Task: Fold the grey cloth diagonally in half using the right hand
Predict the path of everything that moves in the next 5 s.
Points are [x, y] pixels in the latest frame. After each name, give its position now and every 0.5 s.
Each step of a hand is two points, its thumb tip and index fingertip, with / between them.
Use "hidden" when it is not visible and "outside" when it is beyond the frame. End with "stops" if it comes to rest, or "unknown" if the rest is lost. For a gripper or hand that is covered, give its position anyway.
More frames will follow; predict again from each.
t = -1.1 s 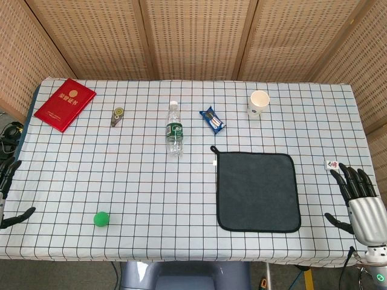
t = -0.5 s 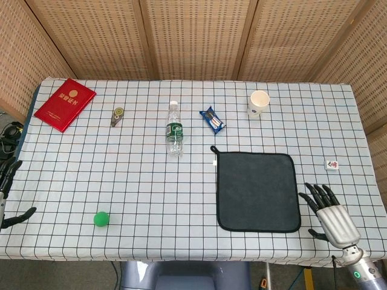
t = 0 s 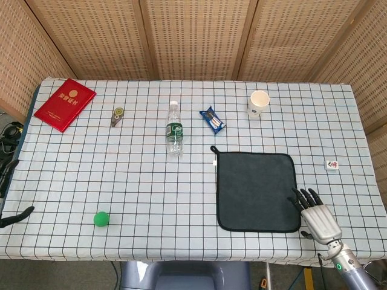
grey cloth with yellow underside: [257, 192] [257, 192] [257, 192] [257, 191] [257, 191] [257, 191] [256, 190] [255, 189] [252, 186] [249, 183] [246, 181]
right robot hand: [301, 232]/[288, 198] [299, 233]/[285, 199] [297, 232]/[283, 199] [294, 229]/[281, 199] [293, 225]/[282, 199] [294, 224]/[285, 201] [293, 217]/[288, 205] [287, 208]/[283, 200] [271, 186]/[267, 178] [254, 171]/[250, 164] [238, 164]/[234, 158]

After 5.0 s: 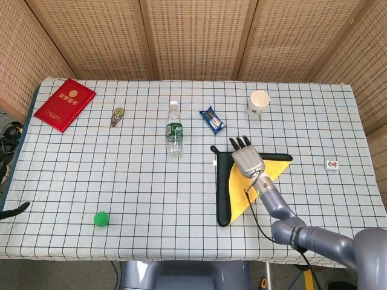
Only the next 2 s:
right robot hand: [238, 164]/[234, 158] [234, 160]/[231, 155] [231, 159]/[227, 152] [236, 164]/[223, 134] [264, 168]/[253, 130]

